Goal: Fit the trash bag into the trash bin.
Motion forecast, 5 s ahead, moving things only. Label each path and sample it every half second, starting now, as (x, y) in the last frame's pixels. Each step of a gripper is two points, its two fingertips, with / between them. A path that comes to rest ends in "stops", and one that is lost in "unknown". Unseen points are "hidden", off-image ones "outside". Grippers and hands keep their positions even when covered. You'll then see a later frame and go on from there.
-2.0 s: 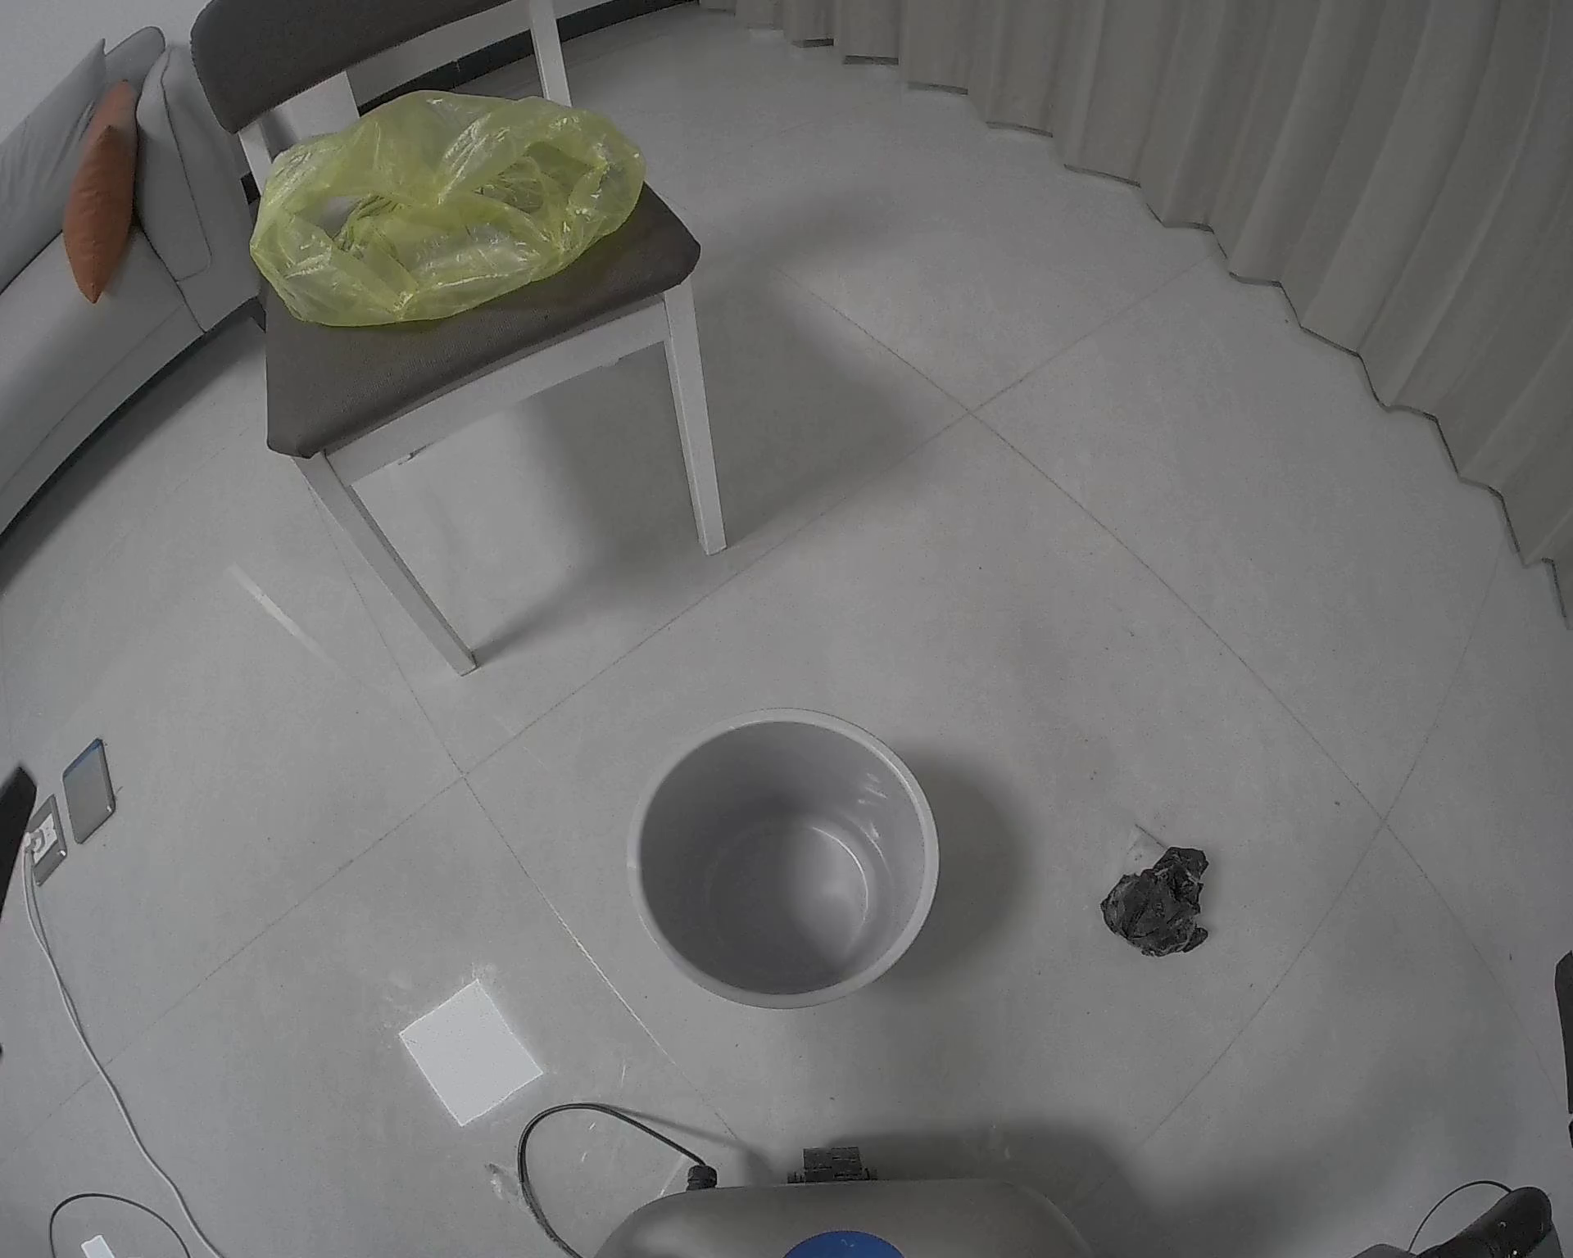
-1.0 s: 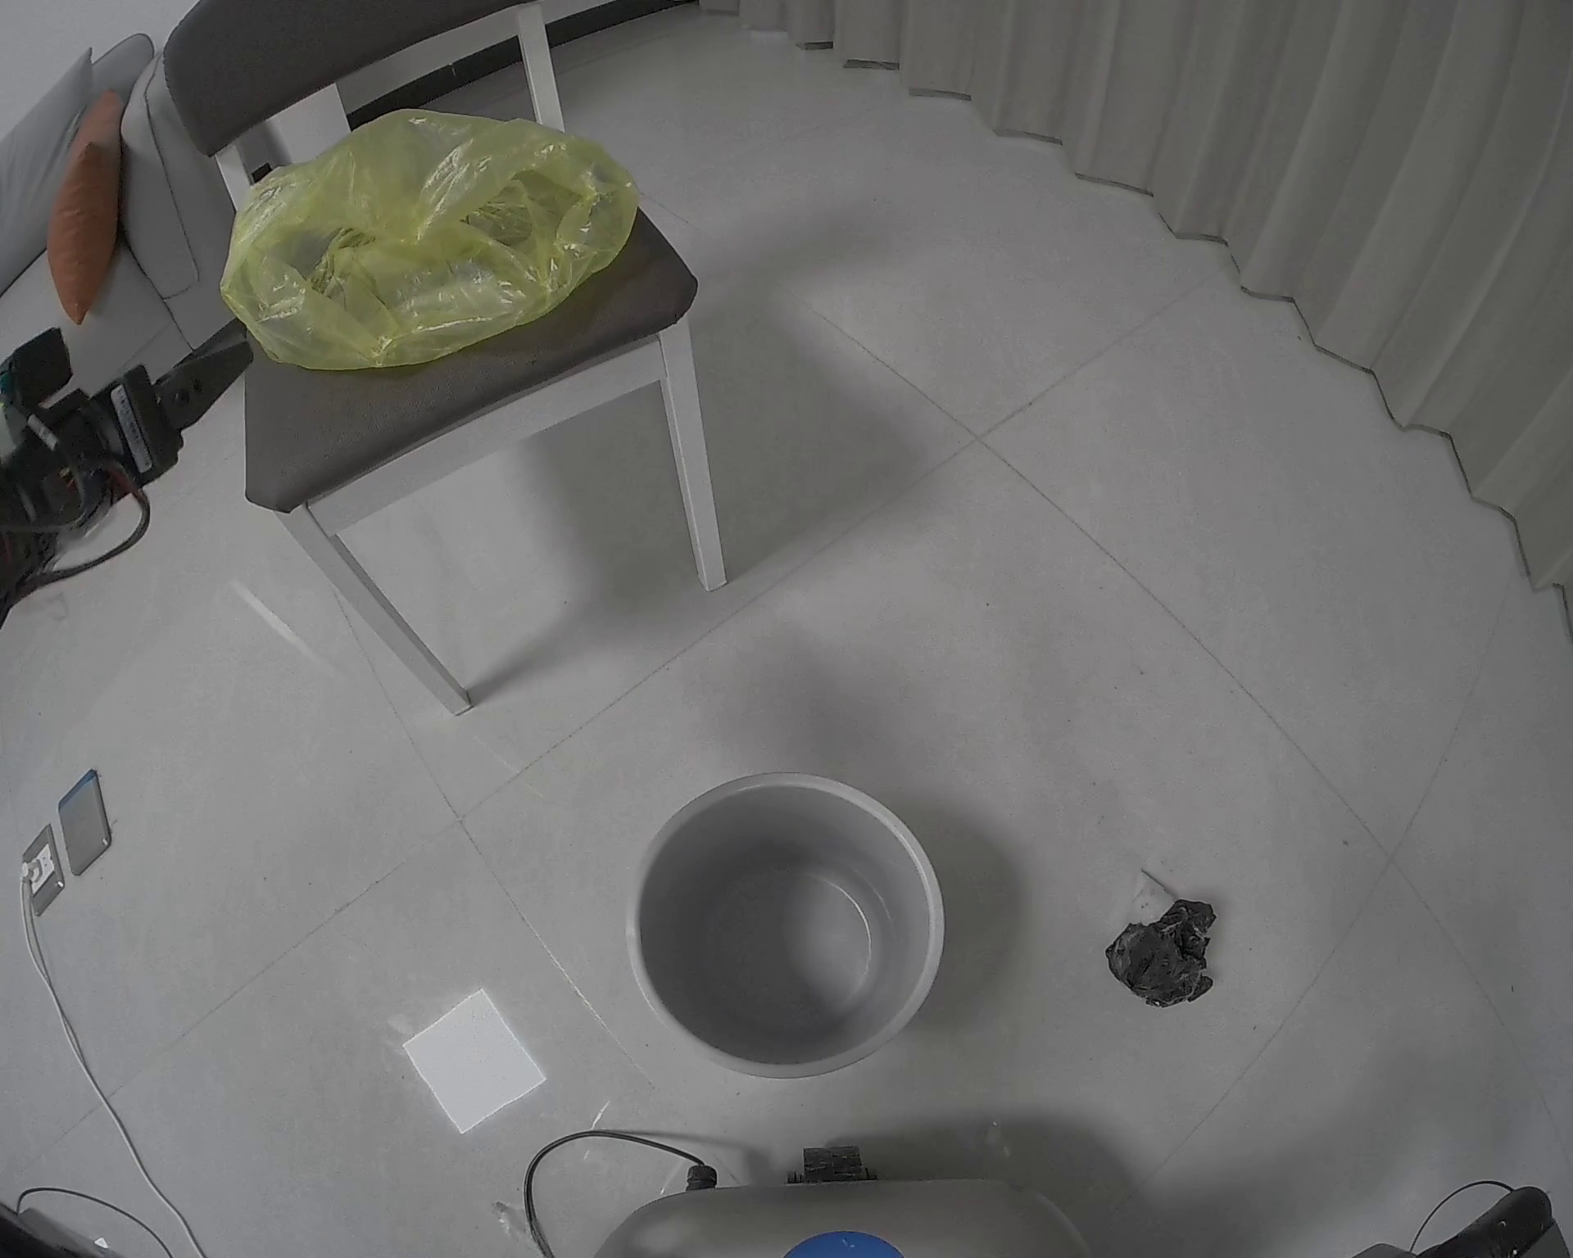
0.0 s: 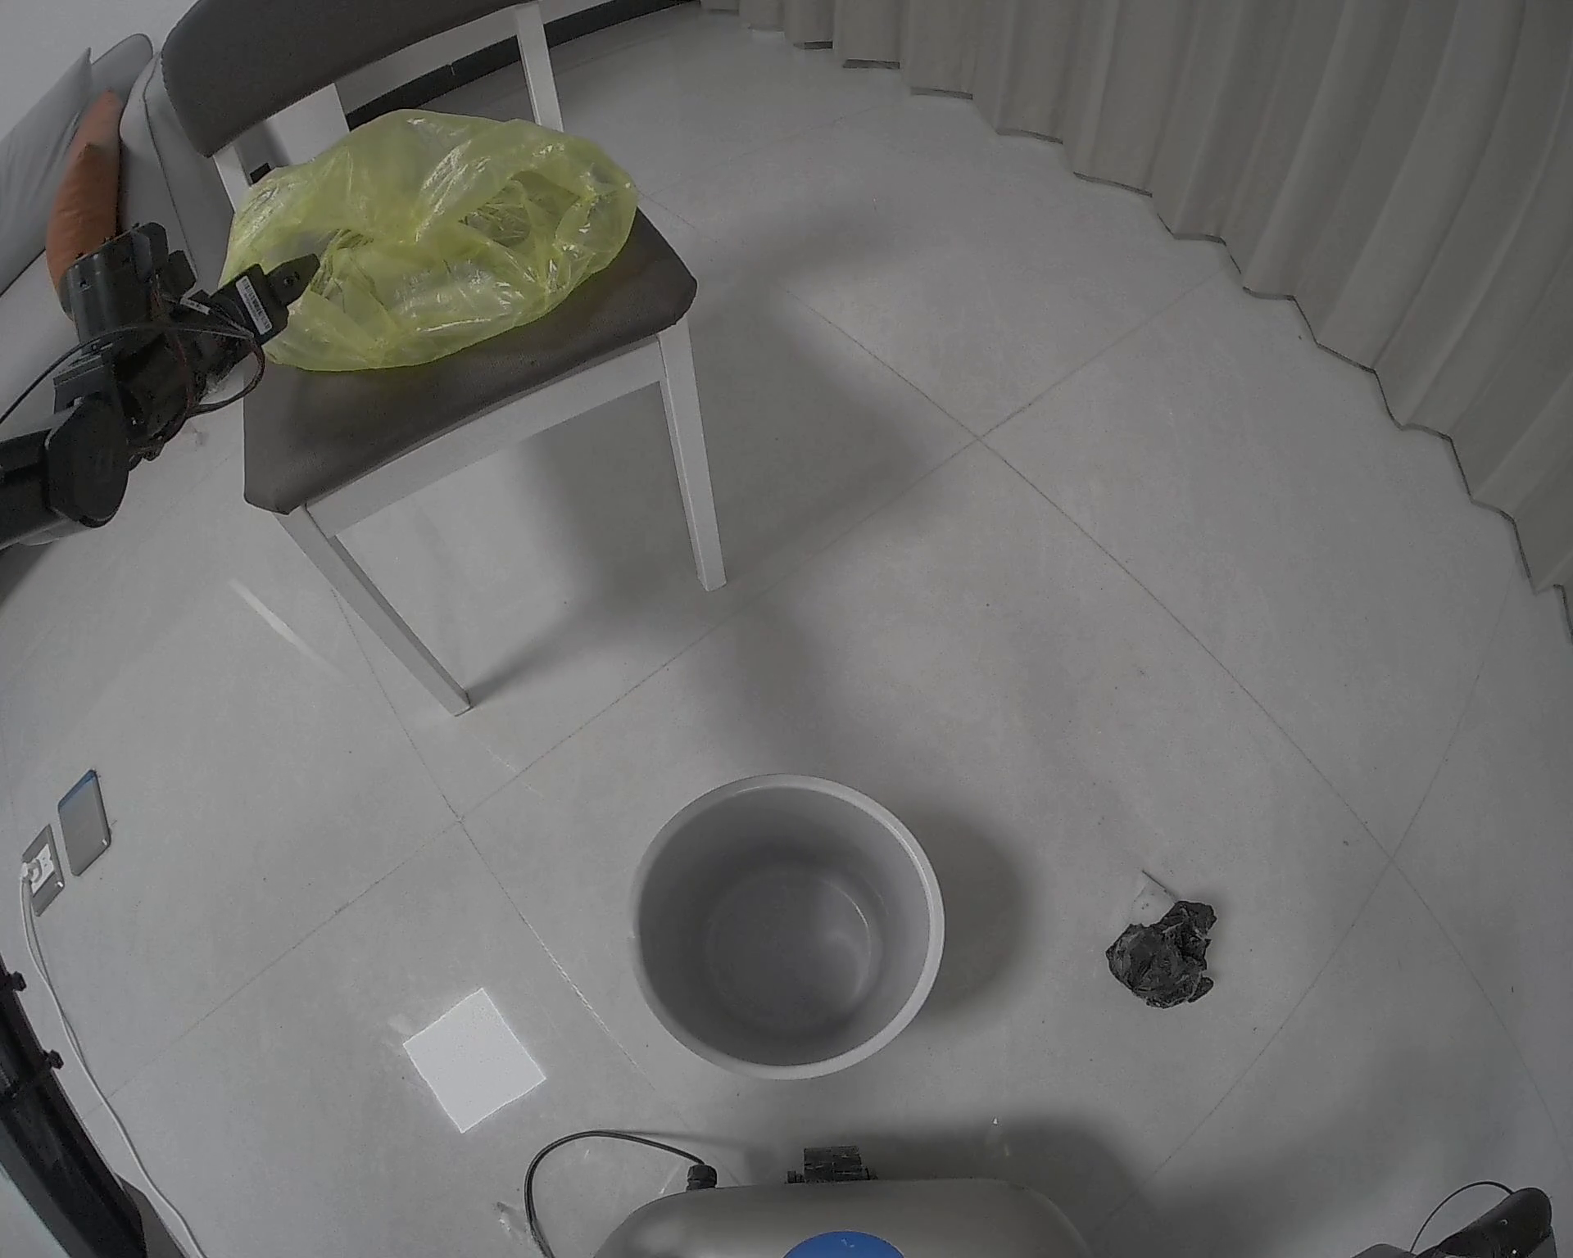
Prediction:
yellow plastic trash bag: (428, 238) (425, 238) (461, 219) (496, 199) (553, 423) (698, 749) (693, 629) (682, 631) (671, 633) (662, 634) (657, 637)
robot's left gripper: (222, 332)/(310, 272) (260, 309)/(288, 289) (304, 309)/(308, 306) (369, 295)/(374, 294) (458, 424)/(461, 431) (386, 667)/(385, 684) (356, 579)/(353, 597) (306, 453)/(302, 469) (288, 388)/(282, 403) (275, 390)/(269, 406) (303, 448)/(296, 469)
robot's right gripper: outside outside outside outside (1486, 457)/(1512, 430) (1344, 457)/(1387, 429) (1234, 592)/(1287, 536) (1246, 841)/(1289, 707) (1204, 834)/(1258, 705) (1177, 840)/(1234, 709) (1173, 800)/(1234, 670)

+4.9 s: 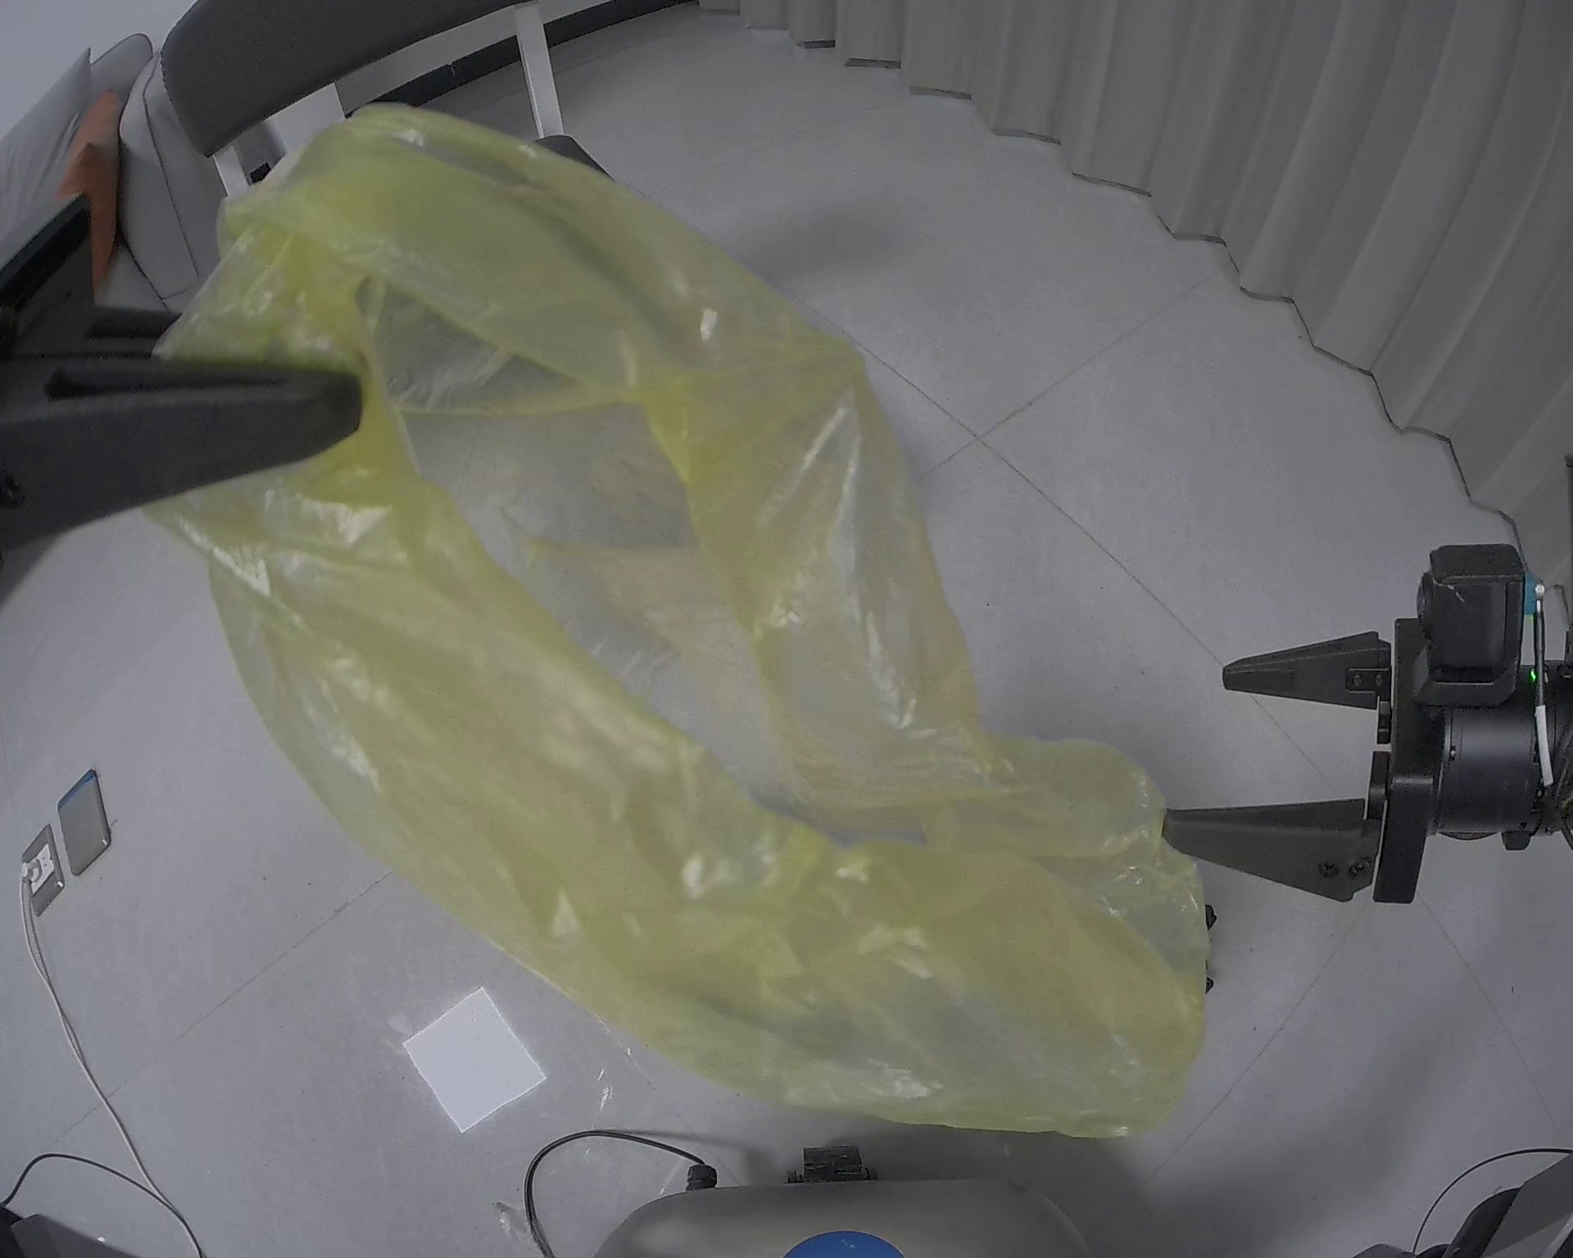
yellow plastic trash bag: (656, 639) (658, 630) (665, 627) (698, 656) (699, 604) (688, 570) (681, 564) (678, 589) (661, 612) stops
robot's left gripper: (296, 437)/(289, 458) (326, 435)/(320, 455) (343, 445)/(336, 466) (349, 385)/(344, 401) (338, 350)/(334, 365) (328, 346)/(323, 360) (289, 338)/(283, 353) stops
robot's right gripper: (1174, 794)/(1236, 665) (1167, 809)/(1229, 678) (1149, 805)/(1214, 668) (1197, 864)/(1252, 706) (1236, 902)/(1284, 719) (1201, 893)/(1254, 714) (1176, 796)/(1235, 644) (1186, 759)/(1247, 619) (1179, 828)/(1235, 664) (1139, 899)/(1197, 727) (1100, 925)/(1162, 757)

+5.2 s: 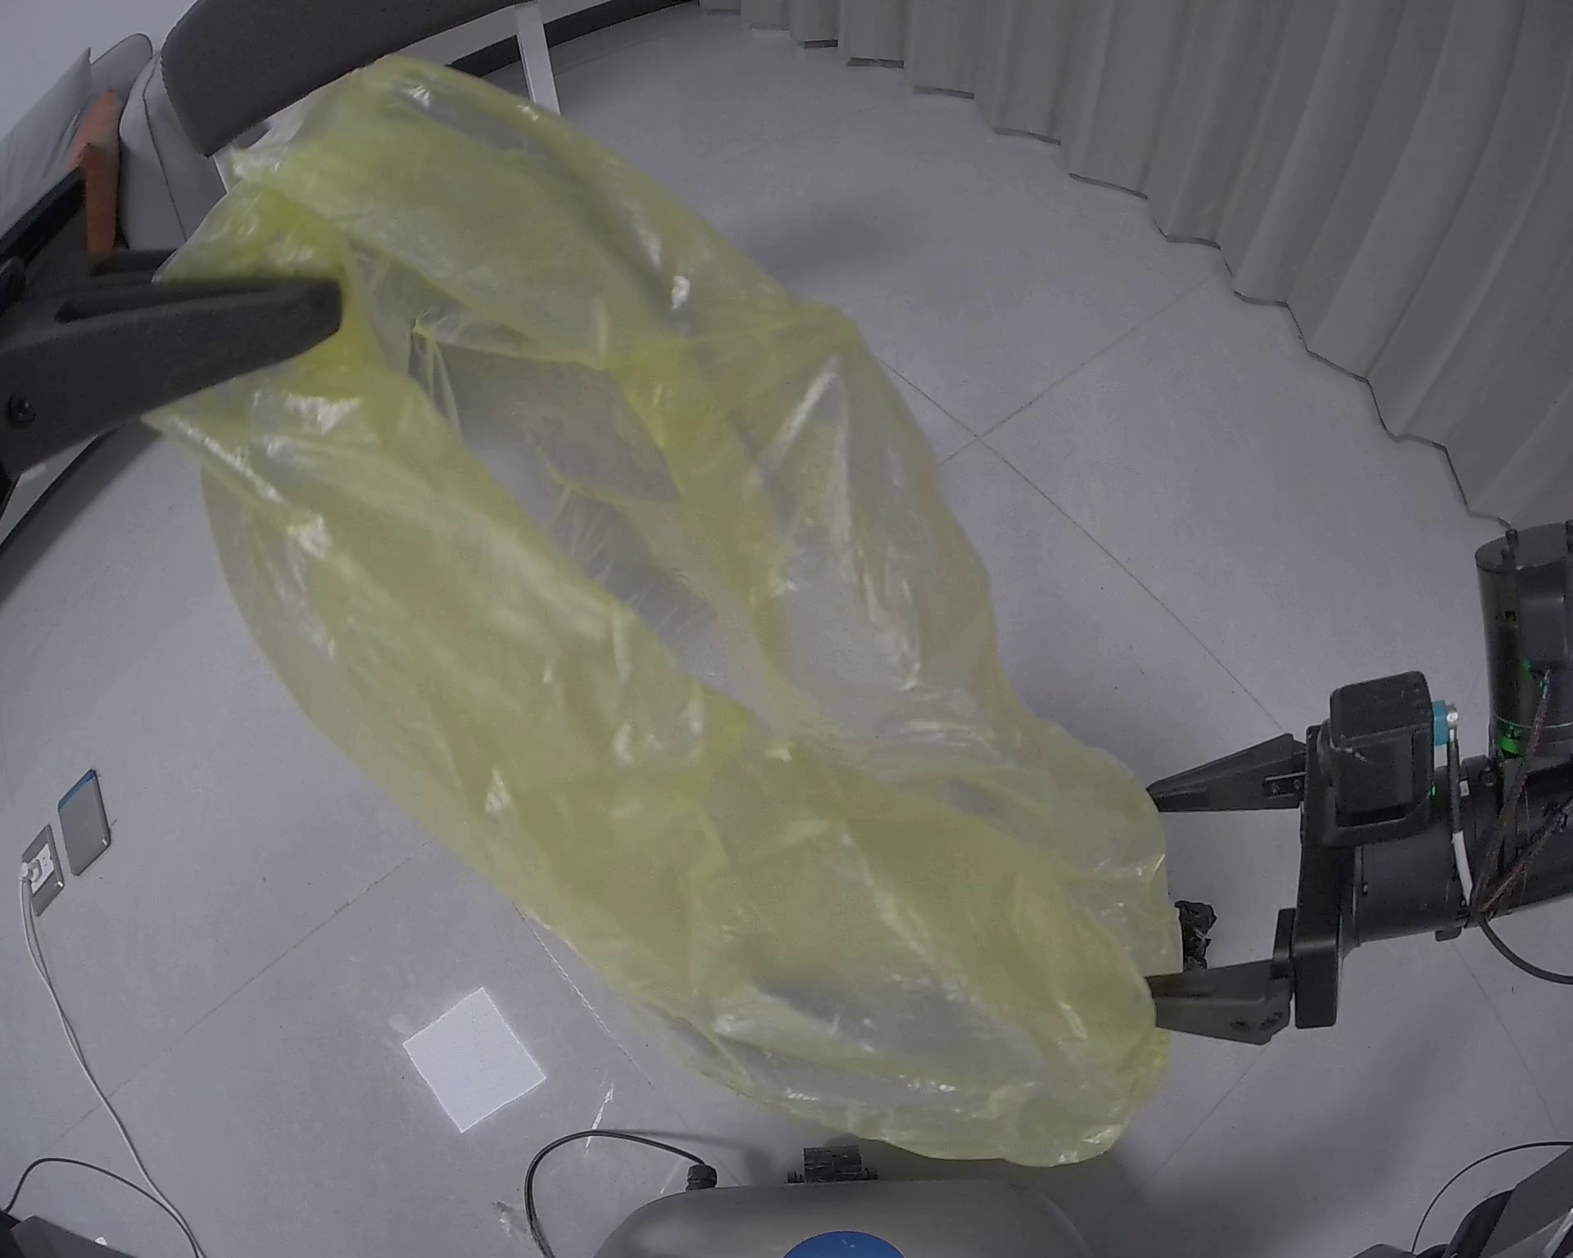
yellow plastic trash bag: (659, 622) (678, 577) (726, 755) (764, 890) (787, 902) (789, 876) (789, 871) (789, 872) (789, 884) (779, 887) (775, 889)
robot's left gripper: (285, 335)/(279, 349) (298, 332)/(292, 346) (389, 663)/(392, 675) (440, 832)/(445, 838) (535, 852)/(541, 857) (584, 853)/(590, 856) (582, 860)/(588, 862) (610, 868)/(615, 870) (612, 892)/(617, 894) (593, 897)/(598, 899) (570, 900)/(576, 902)
robot's right gripper: (1092, 961)/(1151, 787) (1123, 877)/(1126, 869) (1131, 842)/(1134, 835) (1095, 913)/(1098, 907) (1061, 929)/(1065, 924) (998, 860)/(1003, 856) (975, 835)/(979, 832) (978, 831)/(982, 828) (964, 837)/(968, 834) (937, 848)/(974, 824) (933, 854)/(1015, 801)

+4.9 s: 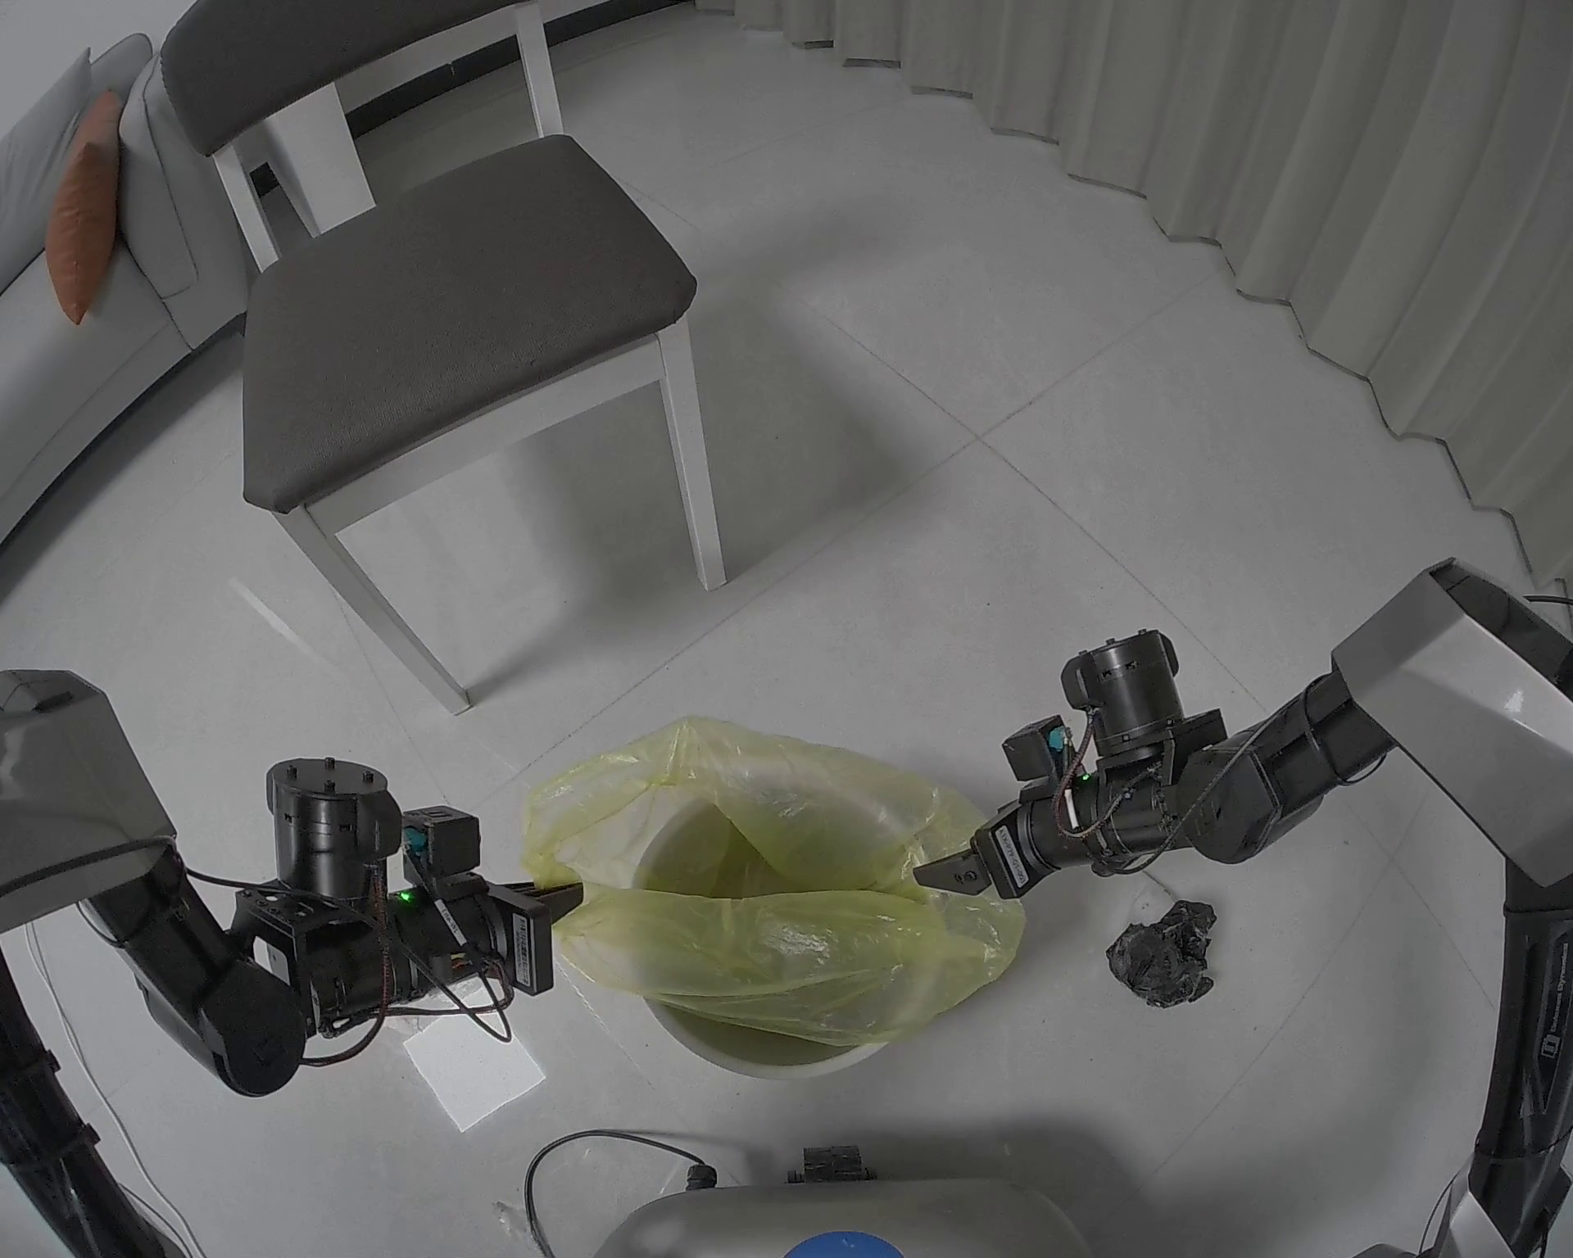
yellow plastic trash bag: (777, 889) (769, 889) (763, 908) (767, 930) (771, 926) (773, 924) (771, 926) (769, 928) (772, 923) stops
robot's left gripper: (575, 900)/(580, 902) (551, 919)/(556, 921) (535, 970)/(540, 973) (554, 1014)/(559, 1017) (585, 970)/(590, 972) (581, 977)/(586, 980) (490, 953)/(600, 993) (472, 952)/(582, 993) (479, 961)/(588, 1002) (479, 962)/(589, 1004) (482, 979)/(590, 1020)
robot's right gripper: (928, 857)/(1010, 804) (938, 837)/(1022, 782) (960, 831)/(1043, 773) (984, 829)/(1067, 770) (993, 831)/(1076, 770) (989, 836)/(1072, 773) (954, 817)/(1036, 747) (894, 838)/(971, 761) (894, 819)/(931, 782) (891, 736)/(895, 733) (873, 770)/(915, 732)

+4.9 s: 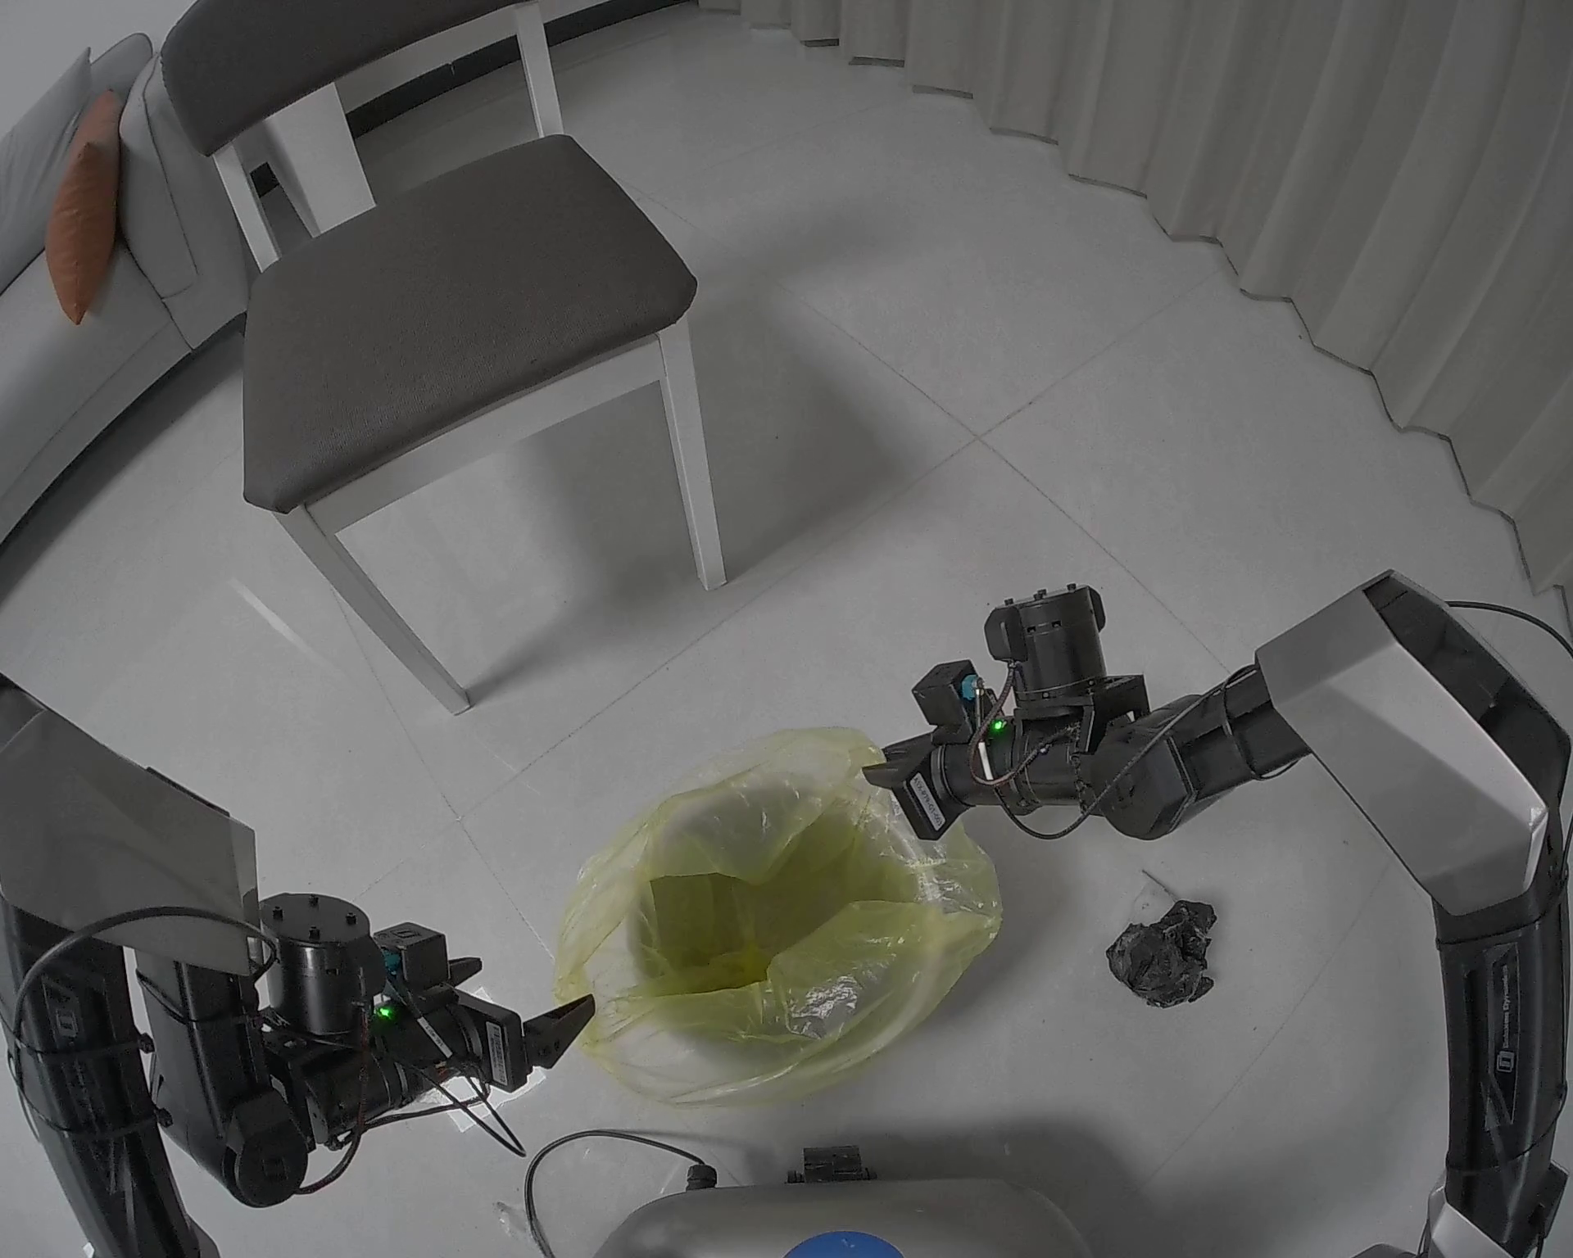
robot's left gripper: (481, 976)/(589, 1017) (483, 981)/(590, 1021) (471, 982)/(577, 1020) (463, 983)/(569, 1021) (384, 906)/(483, 943) (347, 879)/(445, 916) (370, 894)/(467, 934) (374, 900)/(472, 939) (377, 905)/(474, 945) (396, 921)/(496, 963) (382, 930)/(481, 968)
robot's right gripper: (879, 756)/(894, 743) (895, 756)/(974, 689) (880, 917)/(949, 807) (864, 1031)/(916, 898) (854, 1029)/(906, 898) (844, 1032)/(895, 903) (841, 1051)/(889, 924) (838, 1024)/(861, 957) (852, 1053)/(854, 1047) (853, 1055)/(856, 1046) (863, 1032)/(900, 902)

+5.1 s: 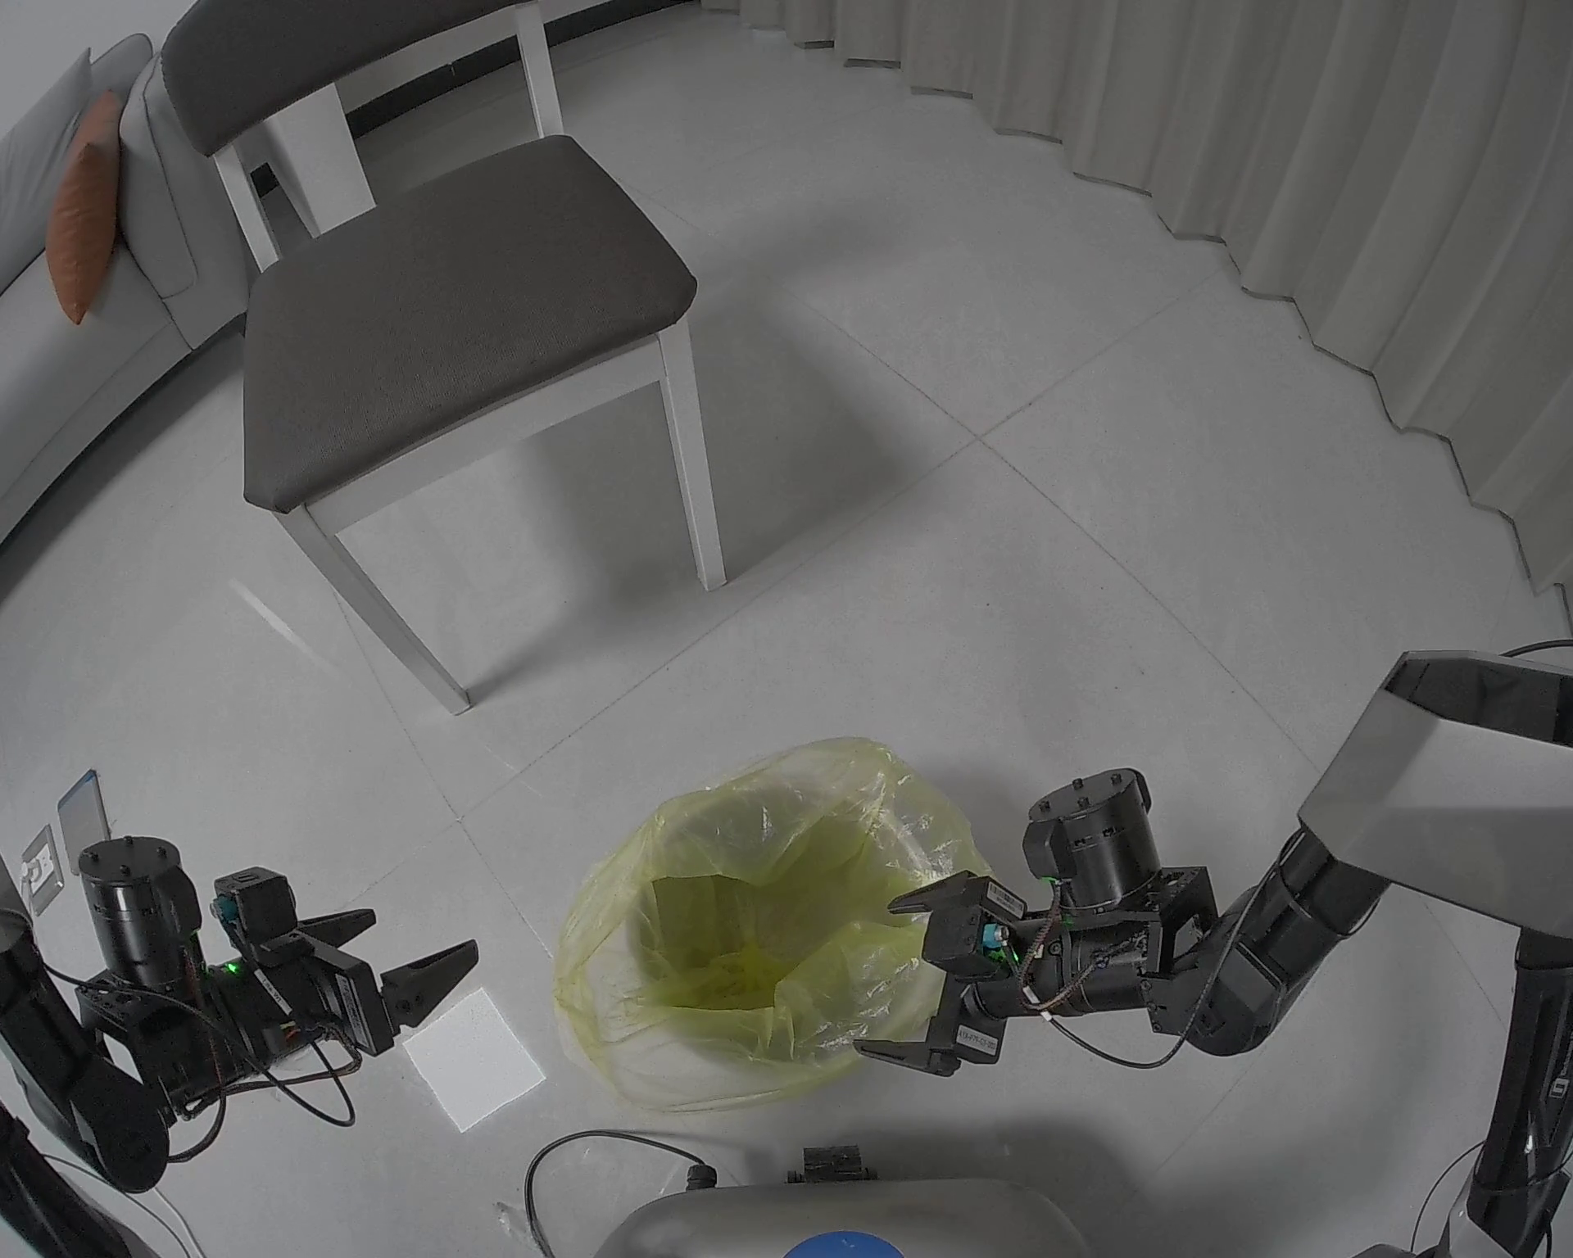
robot's left gripper: (375, 929)/(474, 966) (375, 926)/(474, 963) (404, 914)/(505, 957) (436, 934)/(542, 980) (484, 973)/(589, 1022) (524, 966)/(629, 1007) (539, 967)/(643, 1003) (586, 981)/(591, 983) (605, 993)/(610, 994) stops
robot's right gripper: (864, 1026)/(901, 898) (861, 1027)/(888, 934) (881, 1042)/(882, 1036) (865, 1067)/(866, 1061) (848, 1142)/(869, 1015) (847, 1163)/(865, 1030) (859, 1155)/(880, 1017) (896, 1101)/(928, 959) (974, 989)/(1023, 860) (947, 907)/(1017, 808) (940, 889)/(1014, 819)

